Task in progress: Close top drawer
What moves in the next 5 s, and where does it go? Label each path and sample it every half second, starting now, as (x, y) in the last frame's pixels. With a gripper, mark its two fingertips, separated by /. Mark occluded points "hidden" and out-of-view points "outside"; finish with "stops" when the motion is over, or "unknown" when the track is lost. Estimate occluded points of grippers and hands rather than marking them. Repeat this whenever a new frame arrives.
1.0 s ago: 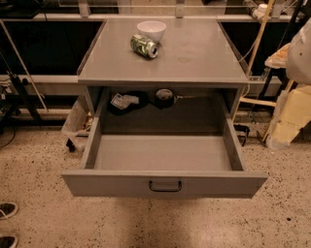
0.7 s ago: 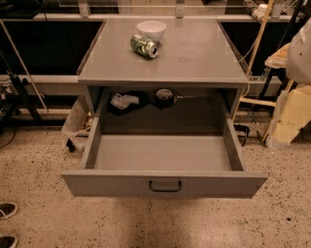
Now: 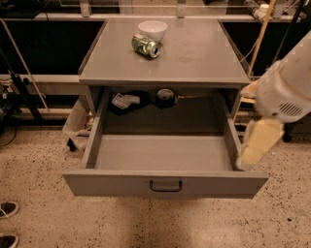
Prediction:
gray top drawer: (164, 144) (164, 144) (164, 144) (164, 144) (164, 144) (164, 141) (164, 131) (163, 125) (163, 124) stops
robot gripper with yellow fingers: (242, 93)/(242, 167) (238, 125)/(243, 197) (235, 158)/(244, 228) (224, 184)/(237, 246) (201, 195)/(211, 246) (189, 183)/(193, 240) (180, 152)/(178, 211) (175, 132)/(169, 193) (184, 141)/(176, 202) (201, 158)/(189, 219) (198, 150)/(186, 206)

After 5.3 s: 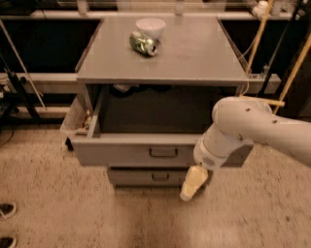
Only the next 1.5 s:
gray top drawer: (163, 121) (164, 112) (164, 104) (164, 98)
robot gripper with yellow fingers: (196, 145)/(185, 198) (195, 133)/(185, 180) (192, 121)/(183, 163) (191, 114)/(182, 156)

